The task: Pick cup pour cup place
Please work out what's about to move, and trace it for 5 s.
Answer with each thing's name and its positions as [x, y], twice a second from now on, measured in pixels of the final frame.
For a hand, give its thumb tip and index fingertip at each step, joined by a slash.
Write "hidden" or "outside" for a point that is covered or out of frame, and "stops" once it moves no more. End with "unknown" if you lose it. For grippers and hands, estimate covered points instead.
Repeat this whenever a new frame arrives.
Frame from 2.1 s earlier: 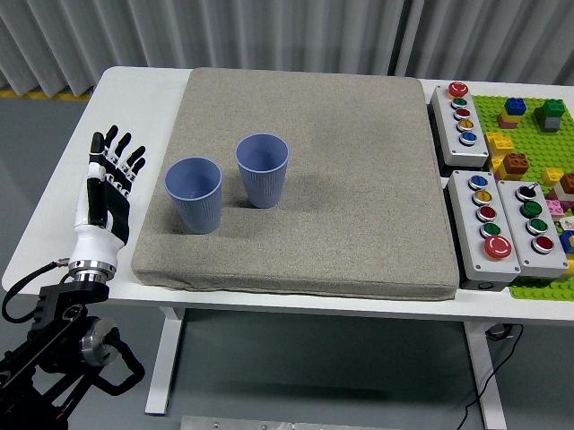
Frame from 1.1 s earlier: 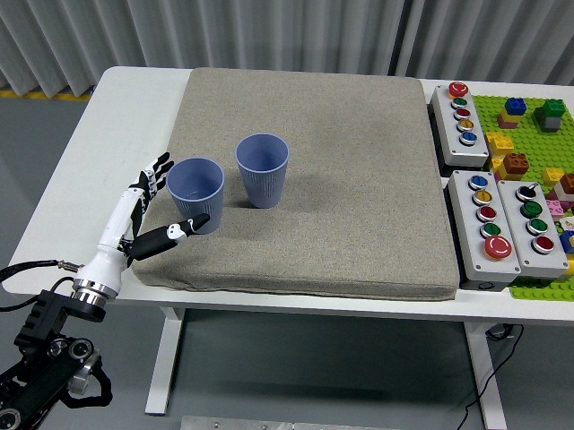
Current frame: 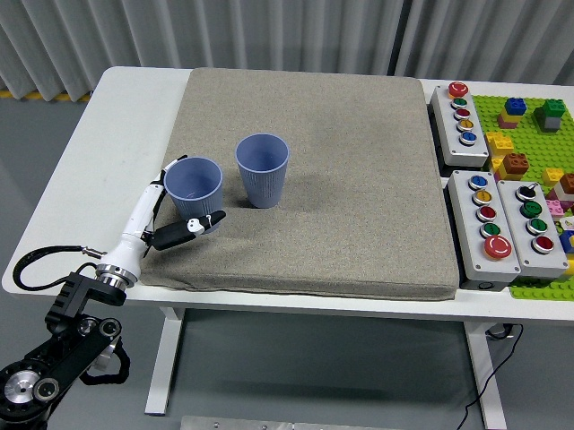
blue plastic cup: [196, 194] [196, 195] [198, 197] [198, 192] [193, 164] [199, 123] [212, 111] [212, 109] [215, 110] [220, 107] [221, 110]
white and black robot hand: [224, 214]/[186, 156] [224, 211]/[184, 157] [227, 209]/[190, 167] [226, 200]/[190, 162] [221, 178]/[184, 133] [224, 147]/[194, 92] [235, 143]/[215, 81] [233, 143]/[225, 80] [235, 145]/[234, 83] [240, 143]/[244, 80] [238, 145]/[248, 85]

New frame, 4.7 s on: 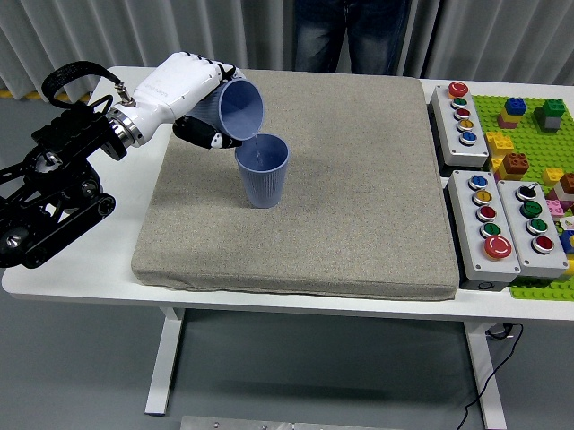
blue plastic cup: [222, 107] [221, 112] [217, 113] [215, 112] [217, 111] [220, 111] [221, 113] [222, 114] [214, 105] [200, 91] [176, 100]
white and black robot hand: [241, 143]/[248, 81] [236, 147]/[248, 89] [230, 147]/[245, 91] [227, 145]/[245, 91] [227, 144]/[247, 90] [230, 145]/[250, 90] [231, 147]/[251, 92] [231, 149]/[251, 94] [228, 140]/[240, 80] [221, 126]/[210, 60] [203, 124]/[169, 66]

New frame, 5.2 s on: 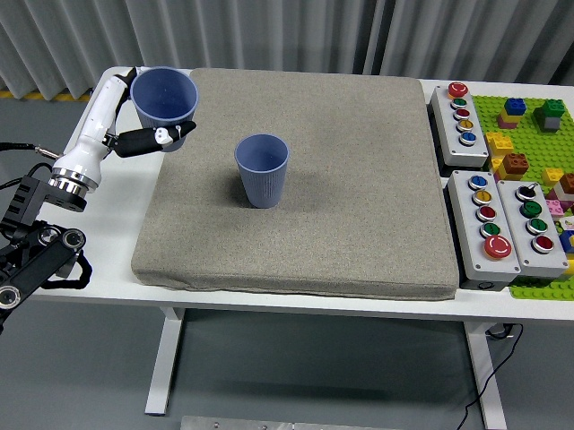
blue plastic cup: [166, 107] [167, 148] [179, 178] [177, 176] [187, 188] [189, 190] stops
white and black robot hand: [195, 125]/[152, 72] [196, 163]/[156, 115] [207, 187]/[167, 146] [205, 181]/[161, 148] [215, 195]/[175, 159] [217, 195]/[177, 160] [219, 198]/[180, 162] [221, 199]/[185, 158] [217, 196]/[185, 150] [207, 189]/[173, 142] [154, 145]/[134, 122]

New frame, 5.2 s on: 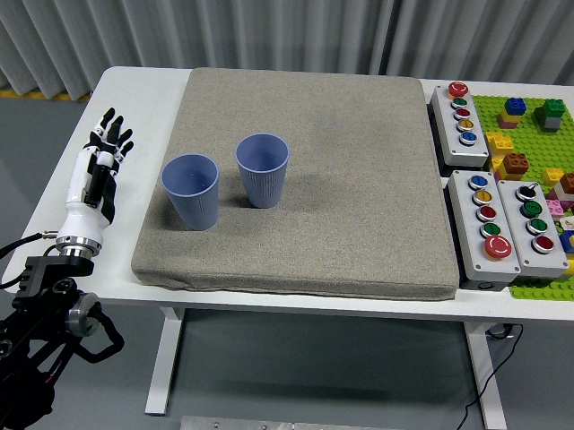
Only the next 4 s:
white and black robot hand: [120, 118]/[112, 110] [70, 117]/[100, 116] [92, 121]/[116, 120] [99, 120]/[120, 117] [104, 120]/[124, 116] [109, 121]/[128, 117] [112, 120]/[130, 115] [112, 116]/[130, 111] [112, 116]/[132, 110]

